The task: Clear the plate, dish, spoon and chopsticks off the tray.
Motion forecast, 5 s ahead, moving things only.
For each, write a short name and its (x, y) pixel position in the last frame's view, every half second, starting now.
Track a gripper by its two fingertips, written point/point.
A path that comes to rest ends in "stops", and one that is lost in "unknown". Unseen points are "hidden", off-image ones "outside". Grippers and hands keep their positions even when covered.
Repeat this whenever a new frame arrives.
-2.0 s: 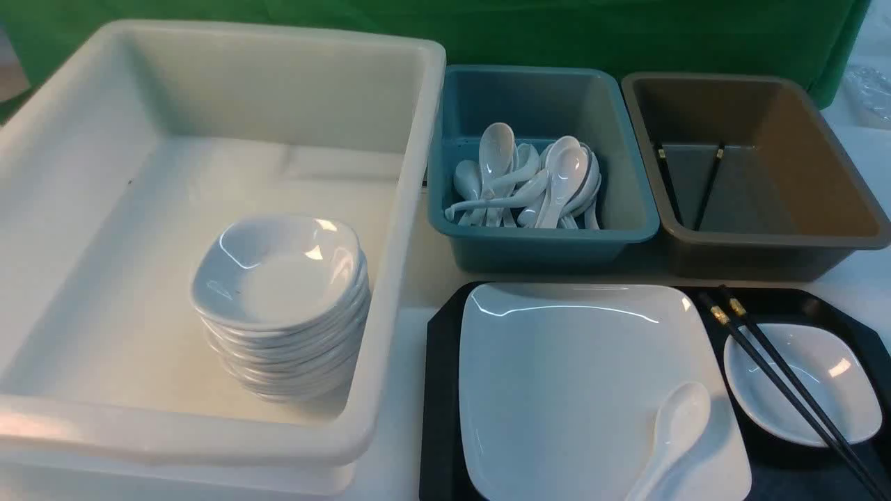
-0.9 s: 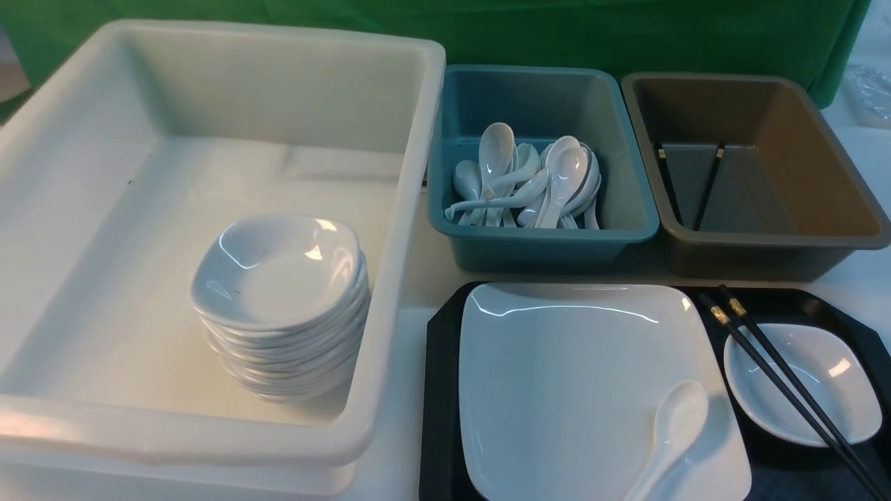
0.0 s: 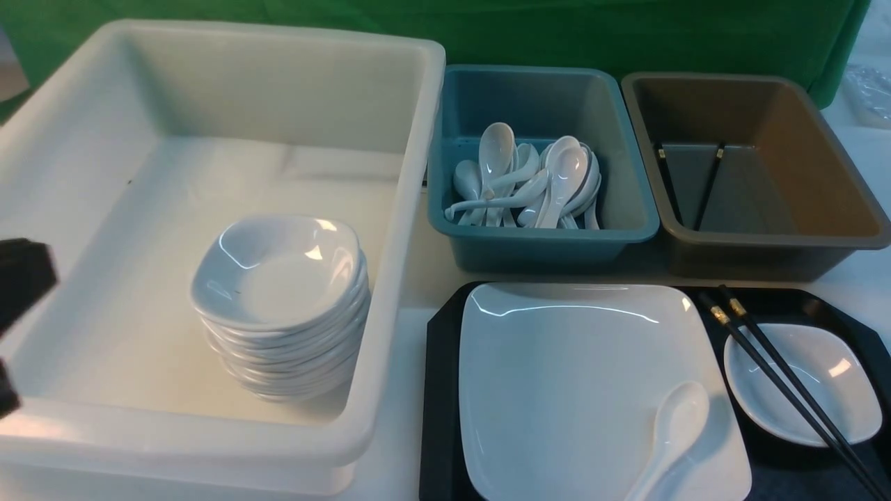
pair of black chopsticks: (796, 391) (796, 391) (796, 391) (797, 391) (804, 390) (798, 302) (762, 86) (681, 192) stops
small white dish: (803, 385) (803, 385) (803, 385) (803, 385) (803, 385) (803, 385) (803, 385) (803, 385) (803, 385) (803, 382) (808, 359)
robot's left gripper: (30, 259)/(33, 260) (217, 254)/(220, 256) (195, 249)/(198, 251) (120, 270)/(123, 272) (121, 272)/(124, 274) (108, 228)/(111, 231) (78, 104)/(82, 107) (89, 127)/(92, 130) (104, 169)/(108, 172) (110, 179)/(113, 182) (122, 206)/(126, 209)
robot's right gripper: outside outside (824, 375)/(853, 365) (773, 378)/(819, 371) (772, 393)/(796, 390) (753, 341)/(764, 336) (734, 61)/(744, 63) (712, 92)/(757, 98) (797, 296)/(829, 277) (763, 434)/(799, 391) (759, 422)/(775, 402)

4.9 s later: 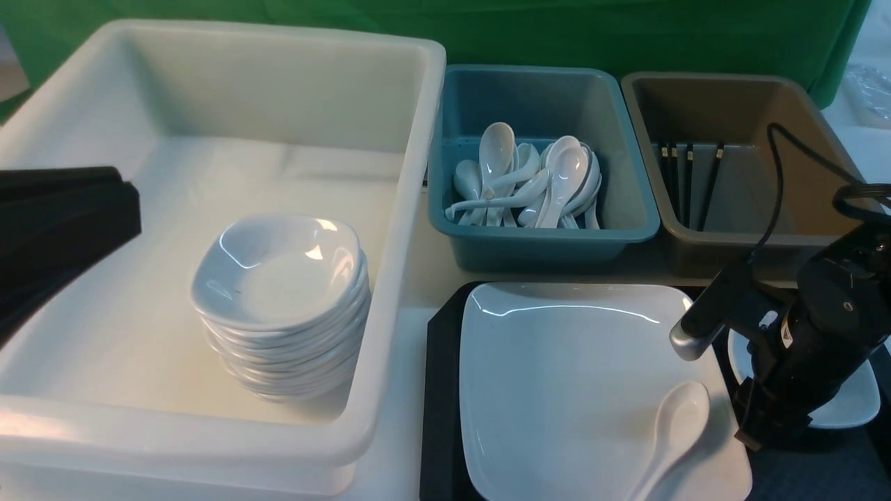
small white dish: (803, 369) (827, 320) (281, 174) hidden hidden (274, 264) stops
white soup spoon: (670, 443) (670, 443) (670, 443) (670, 443) (670, 443) (670, 443) (670, 443) (664, 443) (653, 397) (594, 181) (544, 128)
robot's left gripper: (120, 200)/(123, 203) (121, 205)/(124, 208) outside outside outside (392, 364)/(394, 365) (661, 438)/(684, 456) (625, 444)/(661, 478) (621, 450)/(631, 461) (611, 124)/(623, 133) (505, 76)/(553, 99)
robot's right gripper: (757, 422)/(781, 389) (782, 350)/(787, 345) (314, 239)/(317, 228) (270, 310)/(268, 264) (513, 227)/(528, 167) outside outside outside outside outside outside

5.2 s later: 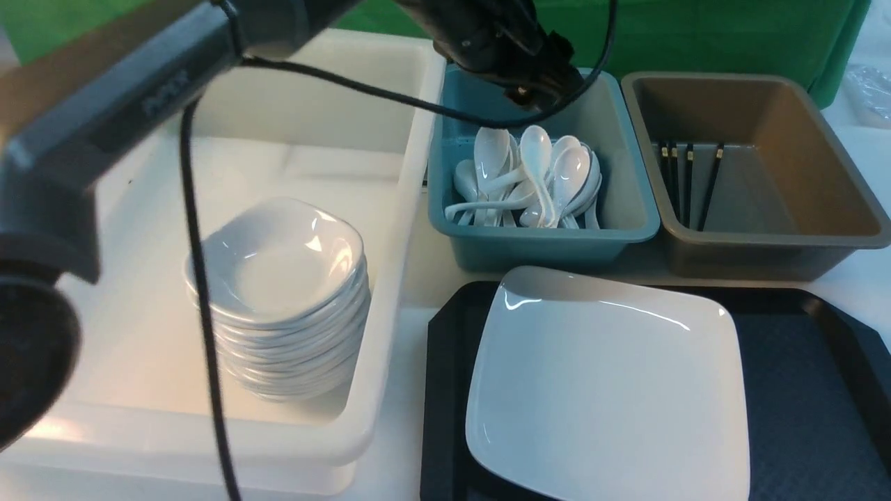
white square plate: (611, 388) (611, 388) (611, 388) (609, 388) (611, 387) (617, 384) (623, 382) (645, 343) (570, 248) (341, 81) (222, 127)
robot's left gripper: (509, 71)/(549, 98) (509, 419)/(508, 434) (510, 401)/(489, 469) (486, 405)/(468, 465) (491, 419)/(466, 475) (487, 426)/(467, 467) (532, 444)/(528, 454) (564, 410)/(563, 415) (604, 327)/(604, 333) (318, 123)/(320, 127) (235, 129)/(238, 131)

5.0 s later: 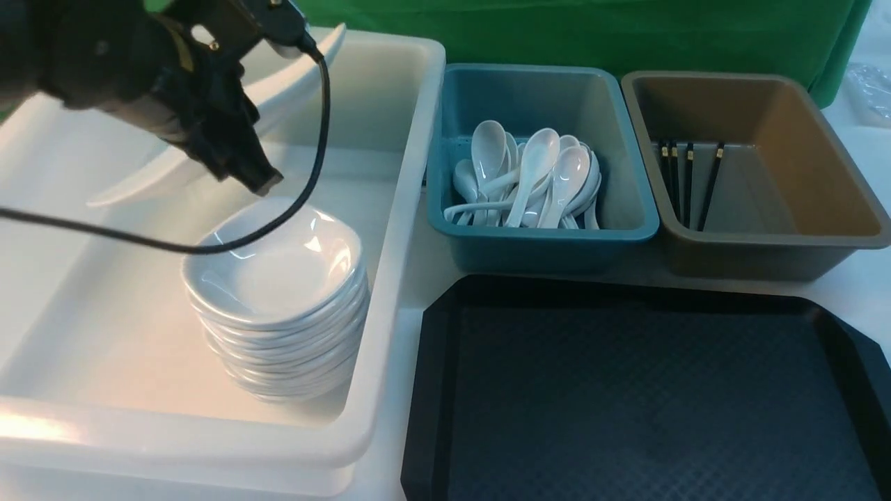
white square plate: (223, 125) (207, 151) (198, 160) (209, 185) (212, 192) stops
robot's left gripper: (235, 127)/(238, 130) (236, 154)/(238, 157) (241, 159)/(255, 175) (247, 140)/(278, 172) outside (9, 150)/(10, 150) (21, 215)/(22, 216) stops

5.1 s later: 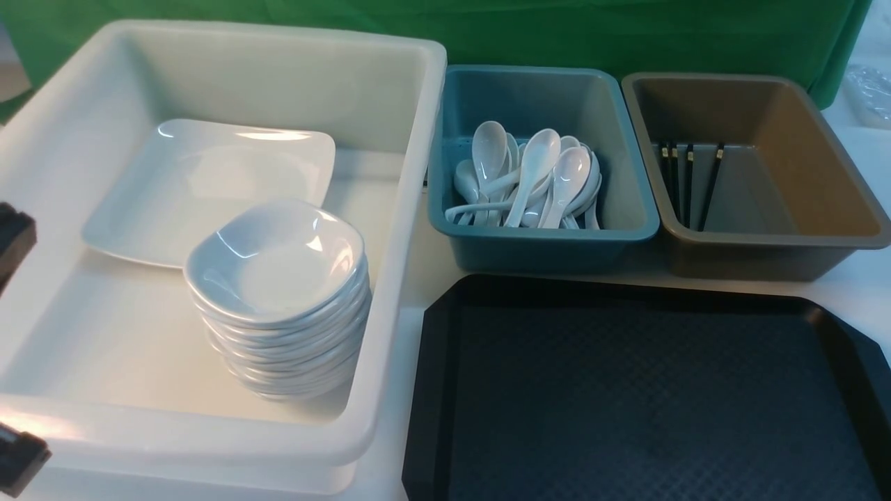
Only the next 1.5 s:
robot's left gripper: (15, 227)/(17, 228) outside outside outside

